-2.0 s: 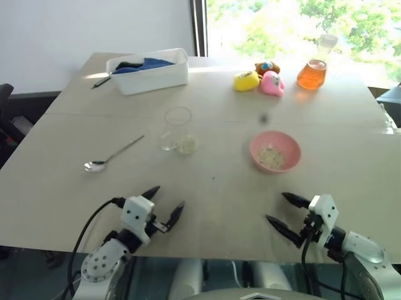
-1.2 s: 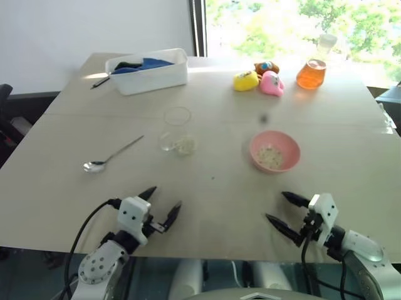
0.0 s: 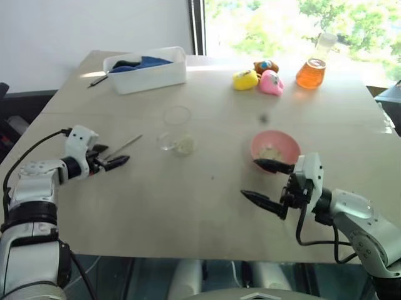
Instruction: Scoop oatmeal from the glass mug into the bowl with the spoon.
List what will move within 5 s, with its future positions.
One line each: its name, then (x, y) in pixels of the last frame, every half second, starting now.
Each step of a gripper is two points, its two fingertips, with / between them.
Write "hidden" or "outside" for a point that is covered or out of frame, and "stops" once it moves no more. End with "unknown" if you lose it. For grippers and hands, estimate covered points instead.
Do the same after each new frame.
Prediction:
metal spoon: (111, 156) (108, 160) (107, 171) (146, 216) (203, 184) (213, 167) (216, 167) (217, 165) (225, 155) (233, 146) (234, 146)
glass mug: (177, 131) (171, 133) (167, 136) (175, 133) stops
left gripper: (108, 147)/(130, 156) (115, 156)/(118, 157) (110, 168)/(113, 170) (150, 211)/(153, 212) (200, 182)/(204, 185) (211, 166)/(214, 167) (212, 167)/(215, 169) (175, 154)/(198, 175) (145, 141)/(174, 157) (131, 125)/(162, 138) (137, 120)/(161, 131)
right gripper: (241, 191)/(253, 161) (241, 187)/(255, 160) (242, 186)/(256, 158) (234, 192)/(246, 168) (215, 170)/(229, 161) (208, 151)/(224, 149) (214, 146)/(218, 145) (223, 138)/(226, 138) (234, 127)/(237, 126) (243, 118)/(246, 117) (244, 118)/(247, 118)

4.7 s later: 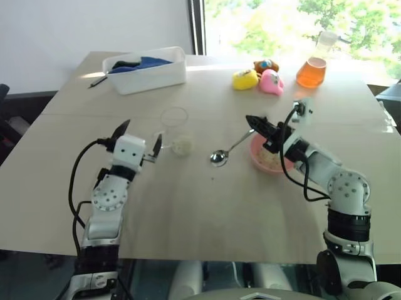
metal spoon: (236, 144) (234, 148) (232, 151) (231, 152) (232, 130) (227, 108) (219, 116) (213, 137) (213, 142) (220, 130) (234, 115)
glass mug: (175, 132) (175, 132) (175, 132) (174, 135) (175, 135) (187, 135) (199, 137) (205, 140) (207, 142) (208, 144) (211, 143)
left gripper: (130, 119)/(161, 133) (141, 121)/(160, 130) (151, 122)/(159, 127) (154, 121)/(159, 126) (156, 119)/(159, 123) (171, 116)/(173, 120) (185, 116)/(187, 121) (193, 119)/(194, 124) (196, 120)/(197, 125) stops
right gripper: (246, 116)/(249, 116) (242, 120)/(246, 120) (239, 125)/(242, 125) (239, 126)/(242, 126) (242, 100)/(246, 100) (235, 75)/(238, 75) (221, 85)/(225, 84) (209, 109)/(212, 107) (212, 114)/(216, 112) (226, 99)/(229, 98) (243, 83)/(246, 82)

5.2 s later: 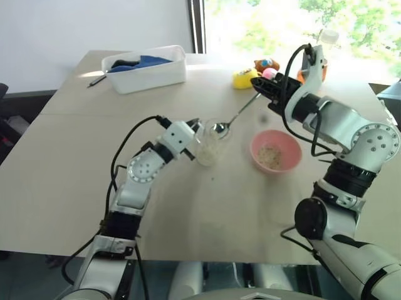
metal spoon: (240, 111) (242, 103) (245, 109) (248, 108) (261, 111) (298, 126) (294, 130) (290, 127) (243, 105) (229, 127) (223, 136)
glass mug: (212, 142) (213, 141) (218, 141) (218, 139) (218, 136) (218, 134) (218, 135) (219, 136) stops
left gripper: (199, 118)/(200, 124) (199, 118)/(200, 124) (202, 120)/(203, 125) (202, 120)/(203, 125) (202, 118)/(204, 123) (202, 116)/(204, 121) (202, 117)/(204, 122) (202, 119)/(204, 124) (203, 120)/(204, 125) (201, 121)/(203, 126) (198, 120)/(206, 130)
right gripper: (251, 79)/(254, 78) (258, 67)/(261, 66) (262, 79)/(265, 78) (269, 84)/(272, 83) (285, 86)/(289, 85) (318, 101)/(322, 100) (300, 102)/(304, 100) (300, 96)/(303, 95) (259, 60)/(264, 60) (239, 65)/(247, 64) (237, 64)/(247, 62)

